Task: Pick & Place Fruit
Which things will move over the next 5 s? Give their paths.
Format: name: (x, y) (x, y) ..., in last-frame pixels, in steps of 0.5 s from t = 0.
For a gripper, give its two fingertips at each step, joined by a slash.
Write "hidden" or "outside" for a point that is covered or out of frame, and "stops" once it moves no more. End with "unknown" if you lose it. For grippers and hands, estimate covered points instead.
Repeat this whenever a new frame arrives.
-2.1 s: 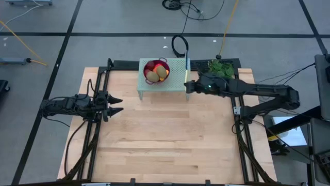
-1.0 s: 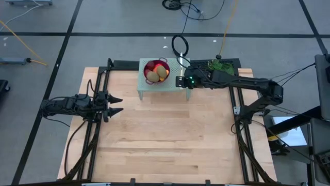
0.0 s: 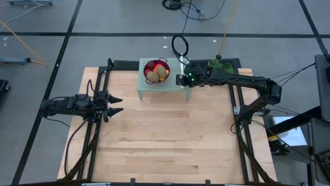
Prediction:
robot's right gripper: (181, 82)/(183, 82) (179, 82)/(181, 82) (179, 82)/(181, 82) (180, 83)/(182, 83) (180, 83)/(182, 83) (179, 83)/(182, 84) (178, 83)/(181, 83) (178, 83)/(181, 83) (177, 83)/(180, 83) (180, 79)/(183, 79) (185, 74)/(185, 74)

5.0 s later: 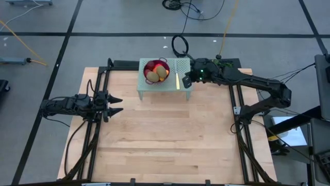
robot's right gripper: (185, 74)/(185, 74) (191, 74)/(191, 74) (200, 85)/(200, 85) (204, 92)/(204, 92) (209, 89)/(209, 89) (208, 93)/(208, 93) (210, 97)/(210, 97) stops

